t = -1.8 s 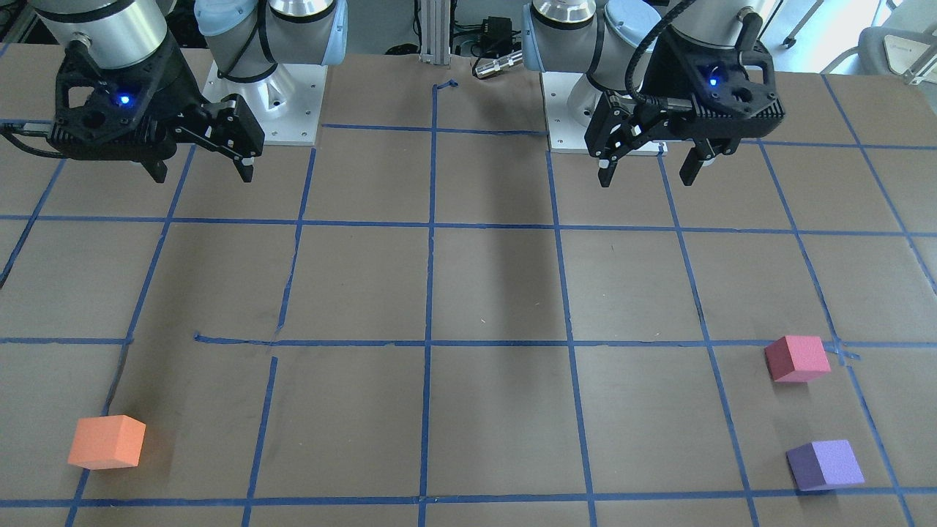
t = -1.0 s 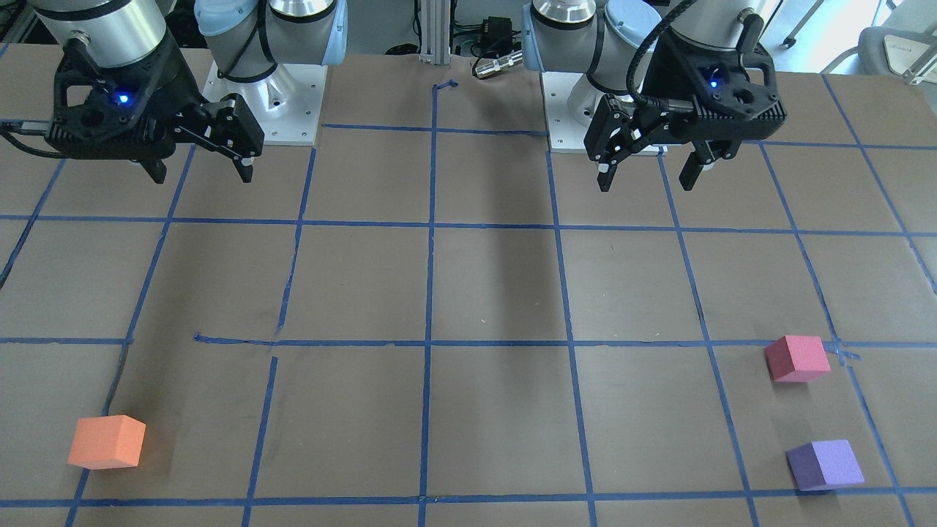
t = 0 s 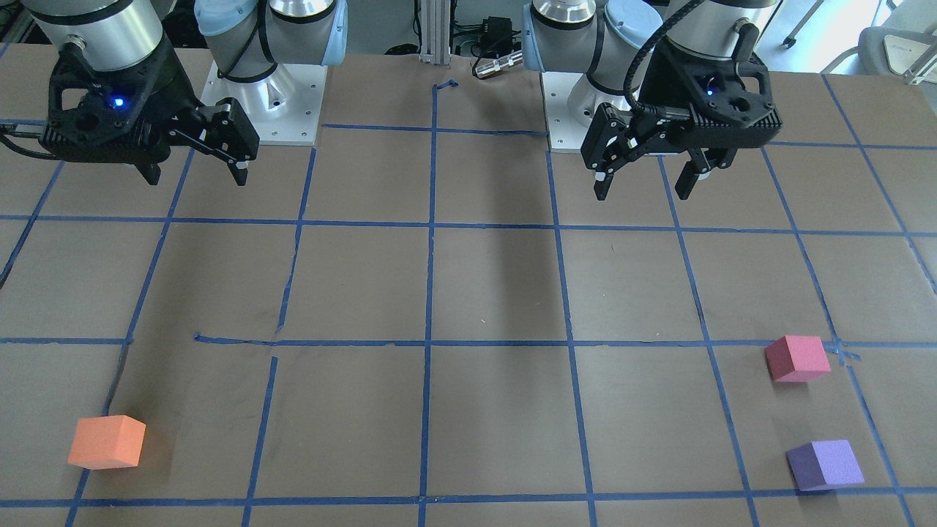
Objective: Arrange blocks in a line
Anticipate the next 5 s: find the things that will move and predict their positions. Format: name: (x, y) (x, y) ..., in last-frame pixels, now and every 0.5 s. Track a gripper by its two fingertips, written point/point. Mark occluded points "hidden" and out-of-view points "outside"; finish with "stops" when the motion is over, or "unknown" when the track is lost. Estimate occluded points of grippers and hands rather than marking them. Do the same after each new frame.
orange block: (107, 442) (107, 442) (107, 442) (107, 442) (107, 442) (107, 442) (107, 442) (107, 442) (106, 442) (123, 439) (233, 423)
robot's right gripper: (241, 180)/(161, 180) (239, 184)/(160, 184) (160, 233)/(78, 222) (119, 306)/(43, 297) (122, 367)/(52, 362) (132, 402)/(66, 400) (131, 423)/(67, 425) (141, 432)/(78, 437) (131, 444)/(87, 448) (136, 440)/(93, 442) (251, 421)/(209, 419)

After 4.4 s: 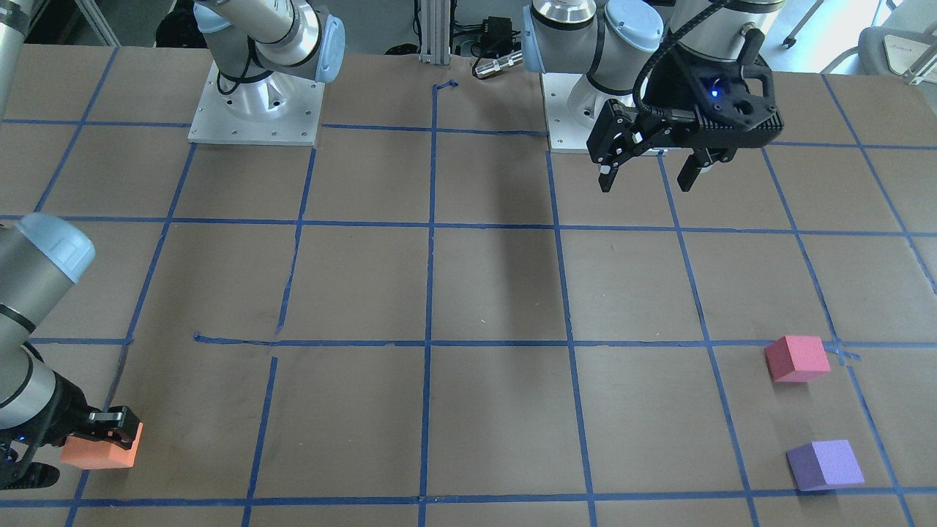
orange block: (103, 442) (212, 426) (313, 412) (409, 400) (436, 400) (454, 401) stops
robot's left gripper: (678, 187)/(606, 188) (677, 191)/(605, 192) (675, 192)/(604, 193) (675, 193)/(603, 194) (674, 193)/(603, 194) (674, 194)/(603, 194) (675, 193)/(604, 195) (677, 195)/(604, 195) (681, 206)/(609, 209) (598, 303)/(532, 305) (521, 375)/(459, 376)
robot's right gripper: (129, 443)/(86, 446) (226, 425)/(183, 424) (354, 402)/(315, 398) (427, 395)/(389, 392) (465, 399)/(429, 399) (471, 401)/(435, 401) (480, 397)/(423, 397) (433, 377)/(369, 375) (335, 311)/(262, 319) (274, 248)/(200, 255) (273, 226)/(200, 232)

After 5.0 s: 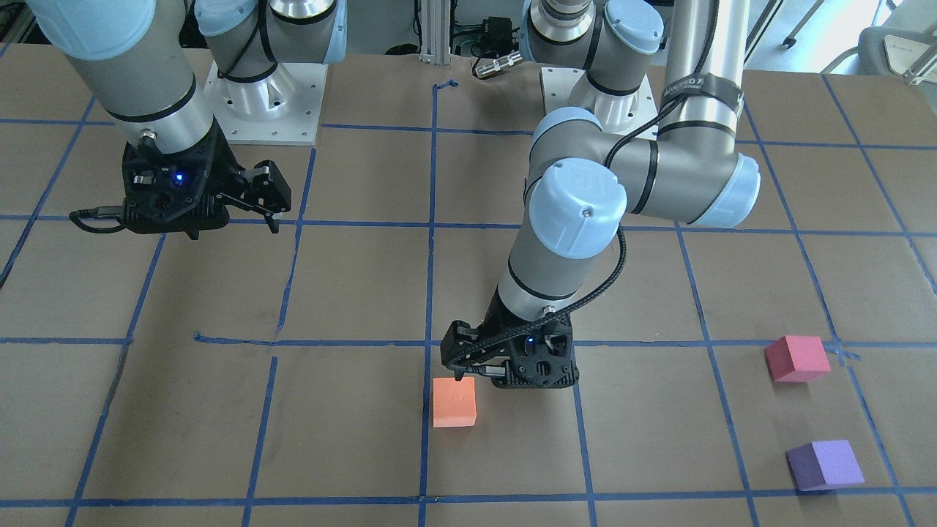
orange block: (454, 401) (454, 401) (455, 401) (472, 404) (506, 407) (644, 417) (759, 422) (793, 413) (827, 404) stops
robot's left gripper: (525, 372)/(462, 373) (501, 400)/(443, 403) (489, 409)/(433, 413) (480, 413)/(441, 416) (520, 418)/(484, 421) (672, 436)/(635, 440) (803, 437)/(768, 437) (848, 424)/(813, 421) (845, 414)/(813, 411) (836, 416)/(805, 414) (835, 416)/(804, 415)
robot's right gripper: (273, 228)/(201, 234) (270, 208)/(195, 214) (270, 189)/(196, 195) (268, 177)/(193, 183) stops

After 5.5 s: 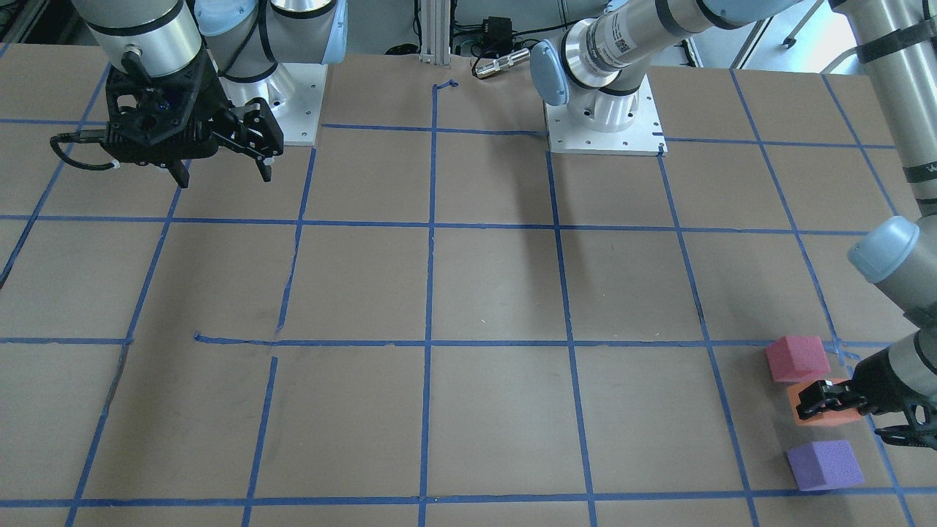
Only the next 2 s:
robot's left gripper: (830, 416)/(799, 415) (827, 418)/(795, 416) (834, 401)/(782, 401) (852, 305)/(789, 303) (787, 172)/(720, 176)

